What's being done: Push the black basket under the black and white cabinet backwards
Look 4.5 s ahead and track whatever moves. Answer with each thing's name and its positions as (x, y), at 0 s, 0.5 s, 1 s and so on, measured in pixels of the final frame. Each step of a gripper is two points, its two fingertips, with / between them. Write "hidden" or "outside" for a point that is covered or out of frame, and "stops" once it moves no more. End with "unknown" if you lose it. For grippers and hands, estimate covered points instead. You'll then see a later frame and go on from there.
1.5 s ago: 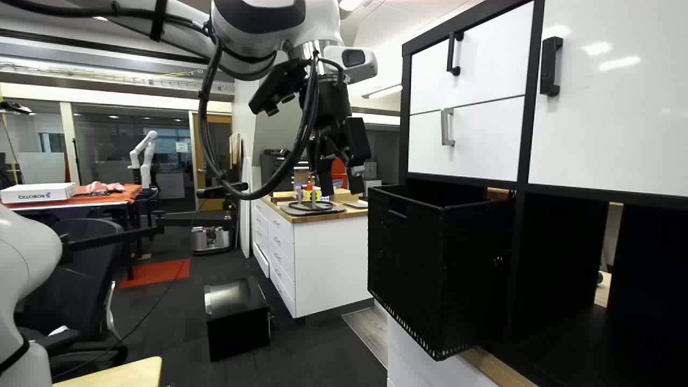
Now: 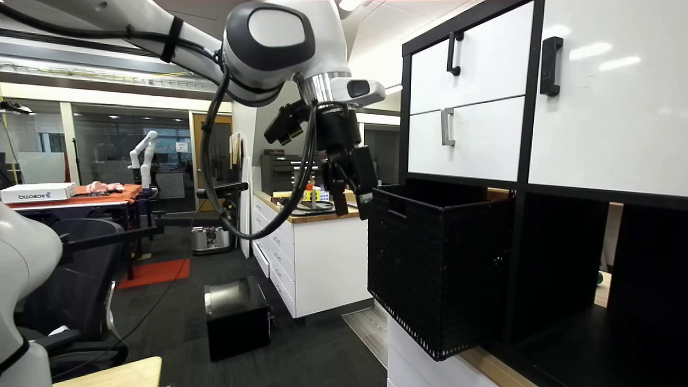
black woven basket: (439, 266) (439, 266) (439, 266) (440, 265) (444, 264) (457, 263) (471, 261) (479, 260) stops
black robot gripper: (343, 215)/(365, 218) (362, 236)/(383, 246) (377, 246)/(395, 262) (390, 246)/(411, 260) (404, 244)/(427, 257) (420, 244)/(443, 258) (436, 244)/(460, 259) (444, 242)/(467, 256) (434, 236)/(457, 248) (427, 231)/(449, 242)

